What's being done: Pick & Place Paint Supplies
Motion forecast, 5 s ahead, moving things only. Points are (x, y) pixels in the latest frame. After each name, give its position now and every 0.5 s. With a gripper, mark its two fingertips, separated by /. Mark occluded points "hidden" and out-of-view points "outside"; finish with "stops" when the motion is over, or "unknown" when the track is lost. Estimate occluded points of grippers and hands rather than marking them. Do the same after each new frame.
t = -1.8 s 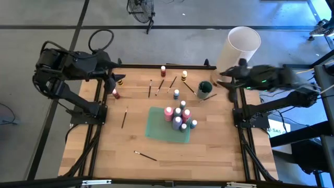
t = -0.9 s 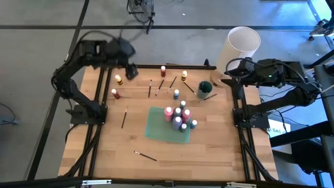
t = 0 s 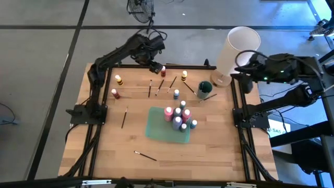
robot's left gripper: (145, 66)/(152, 71) (146, 70)/(153, 74) (146, 74)/(154, 77) (146, 76)/(154, 78) (146, 76)/(154, 78) (147, 76)/(155, 77) (148, 84)/(156, 85) (147, 82)/(154, 82) stops
robot's right gripper: (230, 75)/(234, 70) (235, 84)/(238, 78) (235, 85)/(238, 78) stops

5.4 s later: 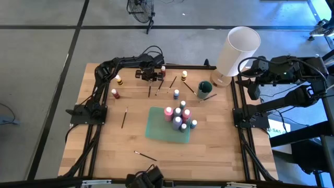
black paintbrush: (150, 88) (149, 88) (148, 88) (147, 84) (150, 66) (172, 54) (182, 61) (189, 67) stops
robot's left gripper: (149, 82)/(153, 82) (151, 82)/(152, 82) (152, 83)/(152, 83) (150, 77)/(150, 77) (148, 50)/(148, 50) (170, 44)/(170, 44) (178, 55)/(179, 55) (185, 60)/(185, 60) stops
robot's right gripper: (235, 82)/(238, 75) (235, 82)/(238, 75) (235, 81)/(238, 74) (235, 81)/(238, 74) (228, 79)/(230, 70) (218, 68)/(221, 58) (199, 71)/(201, 60) (192, 72)/(194, 61) (186, 74)/(188, 64) (187, 69)/(188, 62) (184, 69)/(185, 63)

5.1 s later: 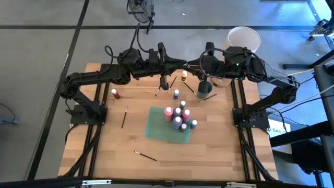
black paintbrush: (190, 69) (202, 67) (214, 64) (229, 66) (254, 83) (247, 101) (228, 95) (216, 87) (210, 82) (207, 81) hidden
robot's left gripper: (186, 62)/(186, 62) (186, 63)/(186, 63) (185, 60)/(186, 62) (183, 52)/(185, 58) (179, 44)/(182, 49) (178, 40)/(180, 44) (182, 52)/(183, 57) (150, 44)/(151, 49) (139, 46)/(140, 51) (151, 45)/(152, 49) (152, 37)/(153, 41)
robot's right gripper: (184, 69)/(185, 63) (185, 67)/(185, 66) (189, 66)/(190, 64) (237, 53)/(237, 51) (272, 70)/(272, 69) (242, 101)/(242, 100) (223, 100)/(223, 99) (215, 80)/(215, 79) (208, 80)/(208, 79) (206, 78)/(207, 78) (202, 82)/(203, 81)

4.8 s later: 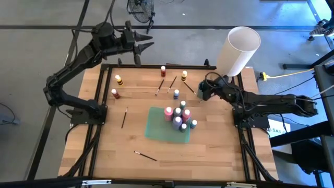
robot's left gripper: (153, 38)/(154, 42) (151, 36)/(152, 40) (155, 42)/(155, 46) (155, 46)/(155, 50) (154, 46)/(155, 50) (150, 49)/(151, 53) (143, 55)/(143, 59) (146, 64)/(146, 68) (148, 70)/(148, 74) (149, 75)/(148, 79) (149, 81)/(149, 85)
robot's right gripper: (204, 80)/(204, 80) (202, 83)/(203, 82) (201, 84)/(202, 84) (202, 85)/(203, 84) (200, 85)/(204, 82) (200, 80)/(204, 76) (210, 91)/(213, 86) (213, 111)/(212, 105) (211, 109)/(208, 104) (206, 107)/(202, 102) (204, 108)/(199, 104)

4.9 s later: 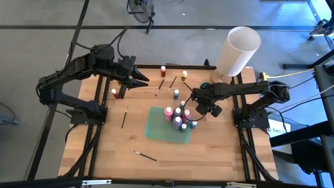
robot's right gripper: (204, 108)/(199, 104) (202, 109)/(197, 105) (201, 110)/(196, 106) (200, 109)/(197, 105) (202, 107)/(198, 103) (202, 107)/(198, 104) (202, 107)/(198, 104) (207, 97)/(204, 92) (211, 102)/(213, 98) (217, 92)/(221, 89) (225, 87)/(230, 84)

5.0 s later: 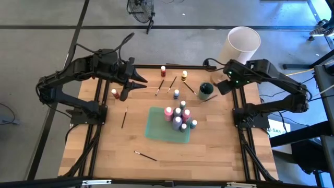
robot's left gripper: (147, 83)/(147, 87) (147, 83)/(146, 87) (144, 81)/(143, 85) stops
robot's right gripper: (224, 86)/(230, 84) (224, 88)/(231, 87) (214, 87)/(221, 87) (211, 87)/(218, 87) (210, 88)/(218, 87) (210, 88)/(218, 87) (209, 88)/(217, 87) (208, 90)/(216, 89) (206, 91)/(213, 90) (209, 91)/(213, 90) (212, 94)/(213, 94)

